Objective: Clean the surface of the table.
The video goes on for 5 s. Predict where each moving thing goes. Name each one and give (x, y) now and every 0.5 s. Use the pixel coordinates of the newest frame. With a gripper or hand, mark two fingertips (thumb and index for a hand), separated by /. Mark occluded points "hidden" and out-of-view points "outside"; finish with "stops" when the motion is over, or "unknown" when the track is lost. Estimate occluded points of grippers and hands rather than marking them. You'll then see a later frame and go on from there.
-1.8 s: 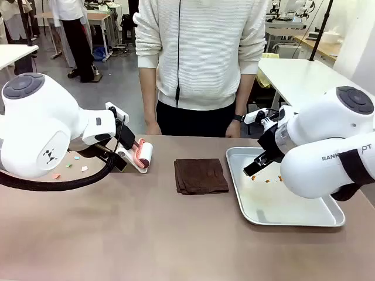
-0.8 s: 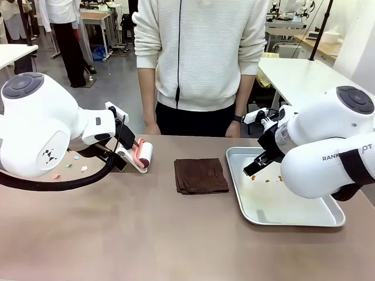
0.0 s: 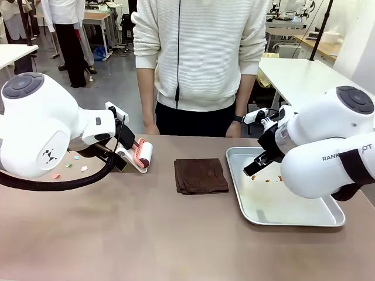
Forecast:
robot's left gripper: (122, 169)/(102, 156) (123, 172)/(102, 159) (108, 177)/(88, 175) (21, 134)/(22, 145) outside outside outside outside (29, 95)/(27, 111) (88, 110)/(75, 119) (110, 120)/(95, 129)
robot's right gripper: (265, 159)/(246, 172) (265, 162)/(245, 174) (269, 174)/(249, 172) (311, 150)/(303, 132) outside outside outside outside (360, 153)/(349, 140) (283, 149)/(261, 142) (246, 168)/(221, 157)

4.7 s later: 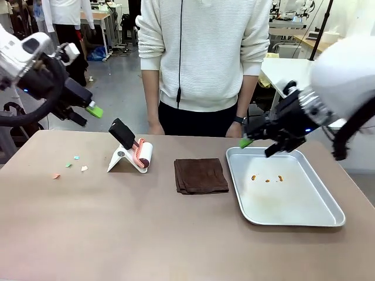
robot's left gripper: (102, 117)/(88, 125) (110, 120)/(95, 129) (111, 120)/(96, 130) (118, 120)/(100, 133) (121, 120)/(104, 135) (125, 123)/(108, 137) (125, 122)/(108, 136) (126, 122)/(109, 136) (126, 126)/(114, 136) (124, 129)/(118, 133) (122, 130)/(119, 133)
robot's right gripper: (263, 157)/(239, 146) (244, 170)/(219, 159) (245, 170)/(220, 159) (229, 164)/(206, 156) (222, 165)/(198, 159) (222, 171)/(198, 168) (223, 174)/(199, 171) (223, 175)/(199, 172) (224, 174)/(200, 171) (213, 174)/(206, 173) (210, 172)/(205, 171)

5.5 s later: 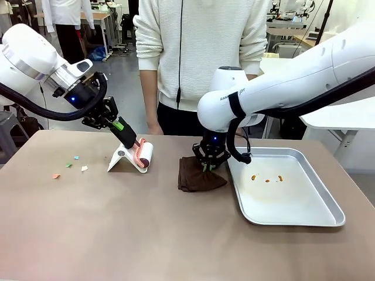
pink lint roller with black handle: (134, 145) (140, 133) (139, 121) (106, 115) (56, 135) (11, 137) (4, 140) (2, 141) stops
brown cloth: (200, 175) (199, 170) (204, 156) (219, 154) (266, 170) (345, 163) (362, 179) (366, 186) (368, 191) stops
hand on the left: (162, 138)/(158, 144) (161, 138)/(156, 144) (161, 138)/(156, 144) (161, 137)/(157, 143) (160, 137)/(155, 143) (160, 136)/(155, 142) (160, 136)/(155, 141) (160, 135)/(155, 140) (159, 134)/(154, 140) (150, 124)/(142, 131) (128, 99)/(113, 107)
robot's left gripper: (123, 130)/(119, 133) (126, 122)/(123, 125) (126, 108)/(123, 112) (83, 101)/(84, 107) (21, 128)/(23, 133) outside outside outside stops
robot's right gripper: (208, 172)/(206, 171) (205, 164)/(202, 163) (201, 143)/(199, 141) (219, 145)/(218, 142) (263, 153)/(262, 150) (351, 154)/(352, 151) outside outside stops

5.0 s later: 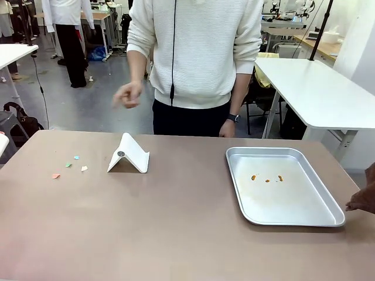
pink lint roller with black handle: (1, 142) (1, 142) (3, 144) (10, 152) (19, 159) (27, 161) (34, 161) (44, 160) (60, 157) (68, 155) (53, 138)
pink paper scrap: (56, 176) (56, 176) (56, 176) (56, 176) (56, 176) hidden hidden hidden (90, 162) hidden (70, 133)
green paper scrap: (69, 166) (69, 166) (69, 166) (69, 166) (69, 166) (69, 166) (69, 166) (71, 163) (78, 155) (88, 152) hidden
hand on the left: (128, 99)/(113, 107) (112, 116)/(91, 125) (111, 116)/(90, 125) (111, 116)/(90, 125) (113, 117)/(93, 126) (124, 122)/(109, 129) (138, 127)/(128, 131) (145, 132)/(138, 135) (141, 136)/(137, 141) (141, 136)/(137, 142) (145, 136)/(140, 142)
hand on the right: (220, 136)/(224, 143) (220, 137)/(225, 143) (220, 137)/(225, 143) (221, 137)/(226, 143) (220, 137)/(225, 143) (217, 137)/(221, 143) (212, 137)/(217, 143) (212, 136)/(216, 143) (219, 136)/(223, 142) (221, 136)/(225, 142) (217, 137)/(221, 143)
robot's left gripper: outside outside outside outside outside outside (5, 156)/(2, 160) (27, 155)/(23, 159) (42, 152)/(38, 156) (55, 148)/(50, 152) (40, 135)/(37, 139)

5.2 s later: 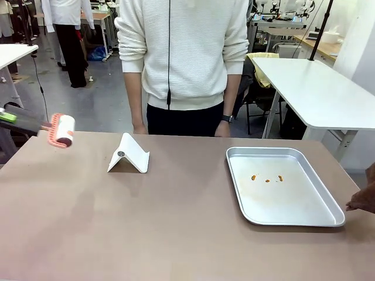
pink lint roller with black handle: (42, 127) (12, 133) (6, 150) stops
brown cloth: (368, 191) (368, 191) (368, 191) (368, 191) (368, 191) (363, 189) (340, 179) (317, 170) (301, 168) (294, 177) (284, 180)
pink paper scrap: (70, 133) (30, 137) (11, 153) (10, 148) (12, 149) stops
hand on the left: (148, 136)/(143, 142) (164, 136)/(159, 142) (171, 137)/(166, 143) (161, 137)/(156, 143) (158, 137)/(153, 143) (156, 136)/(151, 142) (157, 137)/(152, 142) stops
hand on the right: (215, 138)/(219, 144) (230, 139)/(234, 145) (236, 139)/(240, 146) (230, 139)/(234, 146) stops
robot's left gripper: (17, 122)/(15, 127) outside outside outside outside stops
robot's right gripper: outside outside outside outside outside outside (366, 167)/(366, 164) (317, 150)/(316, 148) (309, 161)/(307, 160) (295, 173)/(292, 171) (280, 176)/(278, 175)

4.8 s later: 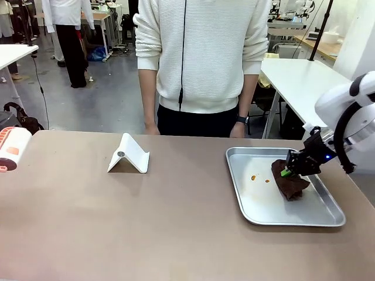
brown cloth: (289, 180) (277, 179) (261, 181) (265, 187) (270, 191) (278, 184) (281, 173) (312, 161) (338, 152) (344, 155) (346, 155)
robot's right gripper: (285, 177)/(283, 176) (272, 175)/(270, 173) (254, 177)/(252, 176) (255, 187)/(253, 186) (264, 190)/(262, 189) (274, 180)/(273, 179) (276, 161)/(276, 158) (305, 139)/(306, 136) (350, 143)/(351, 139) (352, 146)/(354, 142) (352, 146)/(354, 142)

